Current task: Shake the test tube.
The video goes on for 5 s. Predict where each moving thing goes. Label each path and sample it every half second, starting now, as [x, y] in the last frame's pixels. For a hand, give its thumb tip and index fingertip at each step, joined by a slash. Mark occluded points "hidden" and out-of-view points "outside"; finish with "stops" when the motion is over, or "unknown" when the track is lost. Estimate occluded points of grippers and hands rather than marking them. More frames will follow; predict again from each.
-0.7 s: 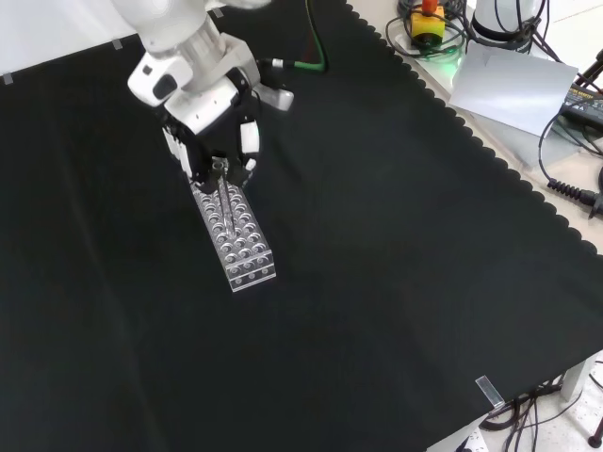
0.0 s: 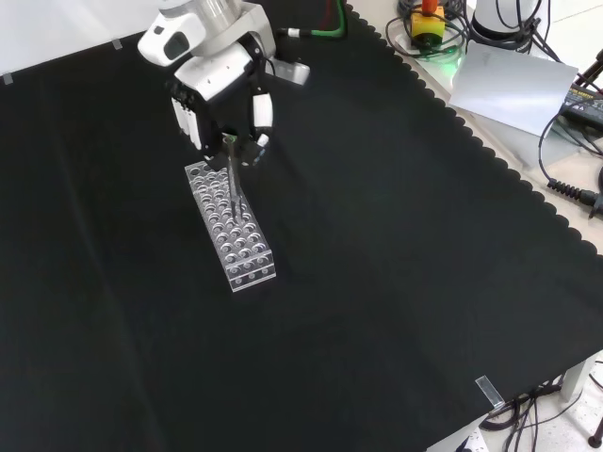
clear glass test tube: [234, 180] [221, 149] [209, 118] [198, 84] [194, 66] [208, 111] [222, 133] [223, 128] [207, 88] [205, 81] [218, 121]
black and white robot hand: [244, 158]/[219, 164] [232, 130]/[208, 132] [220, 101]/[197, 100] [211, 69]/[188, 65] [206, 51]/[185, 46] [220, 96]/[198, 93] [234, 116]/[211, 118] [235, 112]/[212, 114] [219, 74]/[197, 71] [216, 67]/[195, 65] [230, 107]/[207, 108]

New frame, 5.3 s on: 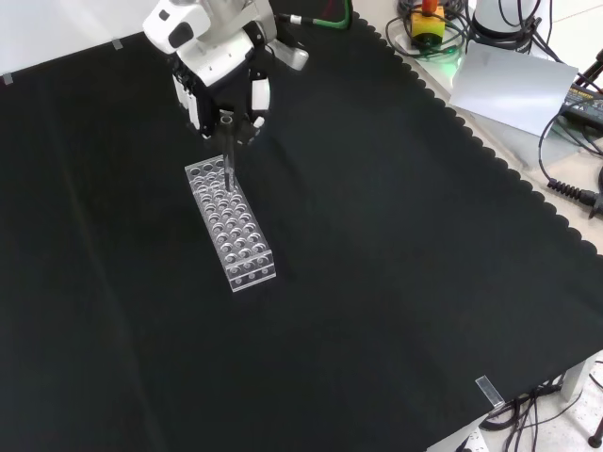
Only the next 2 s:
clear glass test tube: [228, 153] [240, 165] [226, 139] [212, 112] [201, 91]
black and white robot hand: [240, 137]/[217, 141] [253, 146]/[228, 152] [238, 121]/[214, 125] [223, 97]/[200, 98] [211, 77]/[189, 76]

